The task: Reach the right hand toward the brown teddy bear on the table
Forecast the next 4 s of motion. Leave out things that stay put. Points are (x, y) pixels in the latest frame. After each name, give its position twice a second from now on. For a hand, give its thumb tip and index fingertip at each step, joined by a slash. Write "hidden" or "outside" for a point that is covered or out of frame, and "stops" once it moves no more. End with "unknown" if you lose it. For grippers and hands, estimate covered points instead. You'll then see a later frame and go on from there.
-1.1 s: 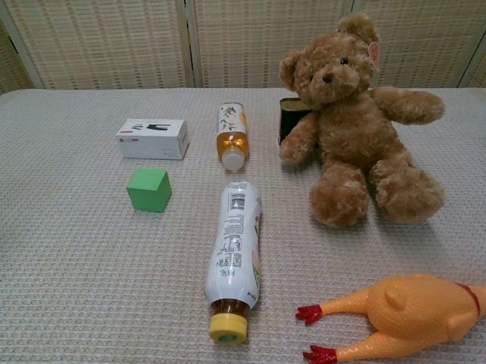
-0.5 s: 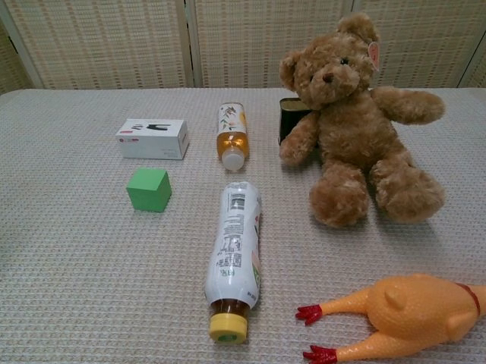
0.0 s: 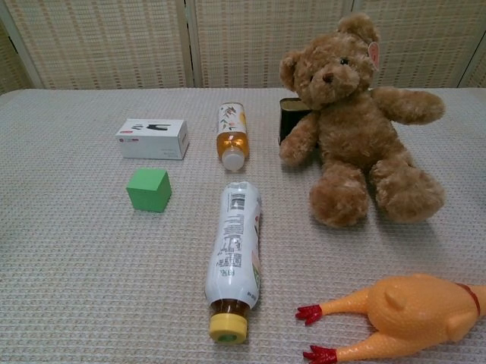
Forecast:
five-fingered robot hand: outside (450, 129)/(431, 77) (425, 130)/(413, 89) (423, 121)/(419, 91) (426, 121)/(424, 94) (428, 120)/(427, 93) (427, 125)/(426, 97) (431, 124)/(430, 89) (456, 138)/(451, 78)

